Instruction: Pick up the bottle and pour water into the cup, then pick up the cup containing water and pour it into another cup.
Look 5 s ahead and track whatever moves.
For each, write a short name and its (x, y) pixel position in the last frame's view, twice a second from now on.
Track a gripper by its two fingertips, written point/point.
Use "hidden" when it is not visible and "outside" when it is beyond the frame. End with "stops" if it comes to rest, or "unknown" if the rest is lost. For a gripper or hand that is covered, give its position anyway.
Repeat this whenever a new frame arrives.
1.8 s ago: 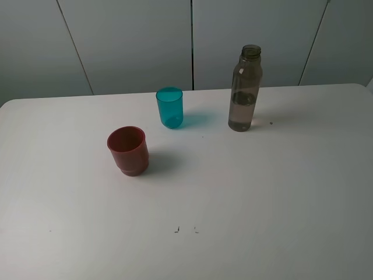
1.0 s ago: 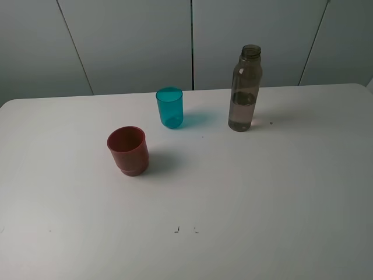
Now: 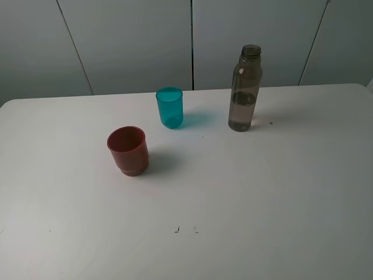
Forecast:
black robot gripper: outside outside outside (255, 127)/(266, 110) (245, 124)/(260, 108) (235, 121)/(253, 107) (229, 116)/(249, 103) (226, 109)/(246, 96) (223, 102)/(243, 90) (222, 96)/(240, 86) (226, 92)/(237, 86)

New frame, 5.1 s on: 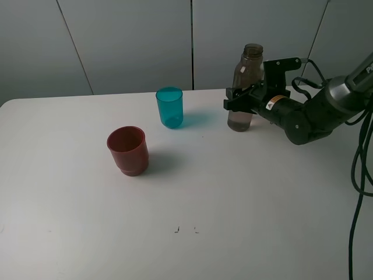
smoky transparent bottle: (246, 88) (239, 85) (224, 61) (212, 55) (202, 61) (200, 64) (199, 66) (199, 67) (200, 66) stops
black robot gripper: (227, 91)/(237, 86) (220, 89)/(229, 83) (207, 69)/(216, 60) (197, 66)/(205, 53) (187, 73)/(196, 55) (187, 75)/(194, 55) (189, 78)/(193, 56) (190, 80)/(192, 57) (192, 80)/(192, 56) (194, 80)/(192, 55) (195, 80)/(192, 54)

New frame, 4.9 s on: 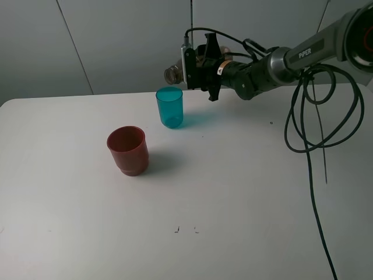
smoky transparent bottle: (200, 65) (199, 61) (200, 60) (201, 58) (202, 57) (202, 56) (203, 56) (203, 55) (202, 56) (198, 61) (202, 58)
black robot gripper: (195, 80)/(192, 55) (195, 77)/(192, 51) (196, 76)/(192, 50) (198, 74)/(192, 49) (199, 74)/(192, 49) (201, 73)/(192, 49) (202, 72)/(192, 48) (203, 71)/(191, 47) (201, 72)/(190, 48) (195, 77)/(188, 51) (192, 71)/(198, 51)

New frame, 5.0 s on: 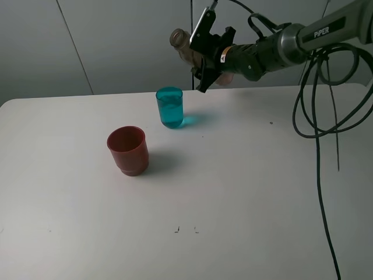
smoky transparent bottle: (202, 58) (238, 60) (273, 60) (293, 61) (291, 67) (290, 72) stops
black robot gripper: (192, 71)/(199, 51) (221, 69)/(231, 58) (253, 66)/(265, 60) (272, 65)/(284, 60) (272, 71)/(283, 66) (270, 75)/(282, 69) (265, 80)/(286, 66) (268, 85)/(287, 71) (250, 100)/(272, 84) (232, 116)/(257, 98) (214, 129)/(242, 110)

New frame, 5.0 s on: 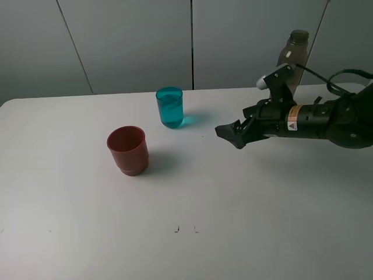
teal translucent cup: (170, 107) (170, 107) (170, 107) (170, 107) (170, 107) (170, 107) (169, 107) (168, 106) (168, 106) (165, 96) (159, 89)
black robot gripper: (216, 129)/(244, 110) (193, 124)/(219, 105) (175, 120)/(200, 101) (162, 118)/(188, 99) (154, 116)/(179, 98) (149, 115)/(174, 97) (149, 112)/(171, 97) (150, 110)/(168, 98) (150, 108)/(167, 98) (147, 101)/(163, 89) (141, 97)/(156, 81)

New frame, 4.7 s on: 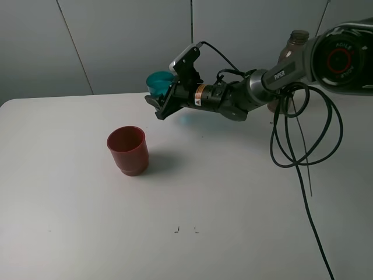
teal translucent cup: (163, 90) (157, 88) (151, 85) (147, 85) (141, 89) (142, 89) (136, 92) (135, 94) (132, 96) (132, 96) (129, 99)
black robot gripper: (145, 97)/(160, 83) (139, 97)/(154, 79) (133, 97)/(147, 76) (128, 101)/(142, 75) (125, 107)/(135, 77) (129, 107)/(133, 74) (128, 110)/(124, 76) (128, 111)/(120, 76) (129, 112)/(116, 78) (130, 113)/(114, 79) (131, 115)/(110, 83)

